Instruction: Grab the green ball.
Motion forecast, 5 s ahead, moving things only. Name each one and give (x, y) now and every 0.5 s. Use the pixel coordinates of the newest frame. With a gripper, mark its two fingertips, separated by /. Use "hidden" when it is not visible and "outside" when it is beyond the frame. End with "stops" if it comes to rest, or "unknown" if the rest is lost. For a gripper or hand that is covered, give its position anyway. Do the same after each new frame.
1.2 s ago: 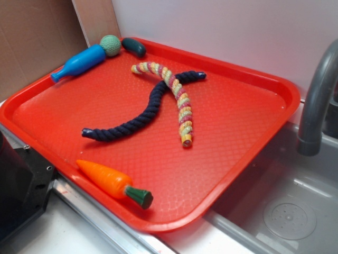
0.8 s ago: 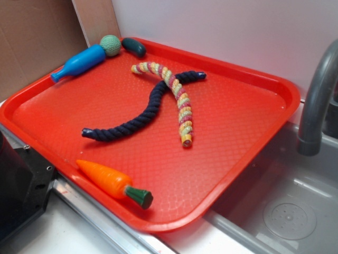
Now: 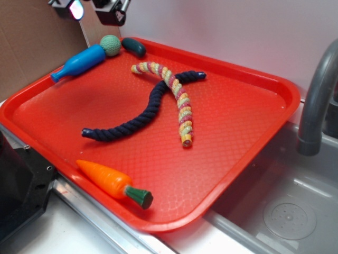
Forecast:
green dimpled ball: (110, 46) (110, 46) (110, 46) (110, 46) (110, 46) (110, 46) (111, 46) (112, 46) (110, 47) (101, 44) (80, 23)
blue plastic bottle: (81, 62) (81, 62) (81, 62) (81, 62) (81, 62) (81, 62) (81, 62) (81, 63) (81, 66) (78, 73) (80, 84)
robot's right gripper: (82, 18)/(115, 23) (76, 19)/(111, 20) (95, 38)/(125, 39) (107, 35)/(135, 37) (101, 37)/(131, 32) (88, 30)/(119, 24) (84, 38)/(115, 32) (90, 45)/(119, 41) (103, 46)/(116, 44) (97, 39)/(106, 37) (75, 19)/(84, 16)

